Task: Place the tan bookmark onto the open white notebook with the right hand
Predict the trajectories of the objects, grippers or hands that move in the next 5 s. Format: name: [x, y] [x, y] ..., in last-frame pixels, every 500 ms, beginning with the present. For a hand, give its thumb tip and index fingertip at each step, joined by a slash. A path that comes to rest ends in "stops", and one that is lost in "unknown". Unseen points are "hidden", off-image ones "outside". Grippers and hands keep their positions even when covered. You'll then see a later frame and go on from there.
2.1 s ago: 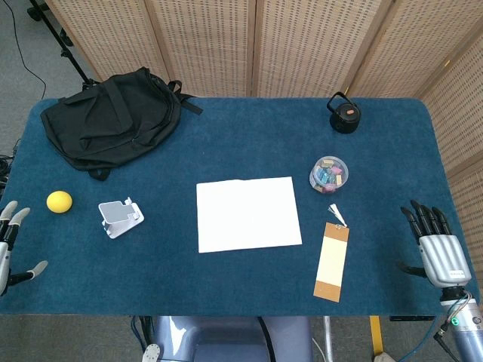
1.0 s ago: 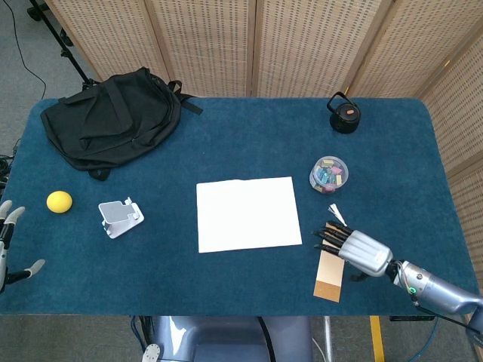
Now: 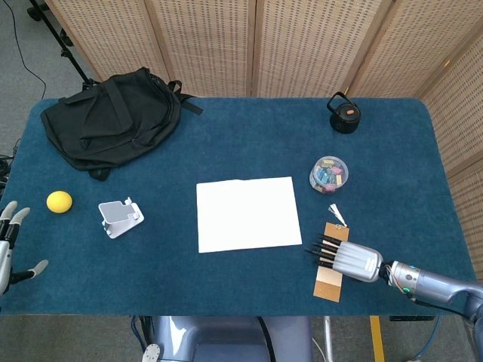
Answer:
tan bookmark with tassel: [332, 262] [334, 262] [337, 263] [338, 264] [333, 248] [303, 220] [270, 194] [269, 191] [263, 213] [262, 210] [259, 210]
left robot hand: [48, 261]/[29, 209] [48, 261]/[31, 209] [51, 262]/[33, 210] [50, 262]/[32, 210] [49, 262]/[32, 210] [49, 262]/[31, 210] [51, 262]/[34, 210] [52, 261]/[36, 209] stops
right robot hand: [340, 273]/[314, 262] [337, 268]/[318, 261] [338, 268]/[321, 262] [339, 270]/[321, 264] [334, 255]/[317, 250] [303, 228]/[287, 224] [270, 203]/[251, 198] [269, 201]/[250, 196] [263, 224]/[245, 222] [263, 221]/[245, 218] [262, 219]/[238, 210]

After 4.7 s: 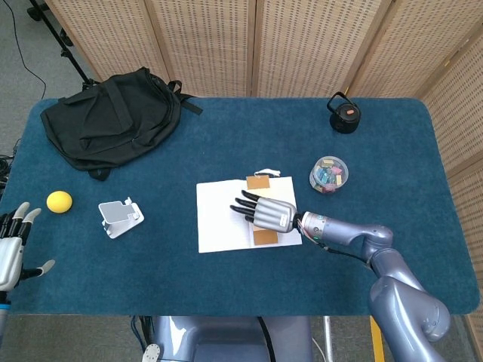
right robot hand: [263, 221]/[244, 217] [261, 217]/[234, 204] [278, 235]/[252, 214] [291, 250]/[267, 225] [287, 255]/[269, 240] [284, 257]/[264, 243] [281, 259]/[261, 245] [279, 261]/[259, 248] stops

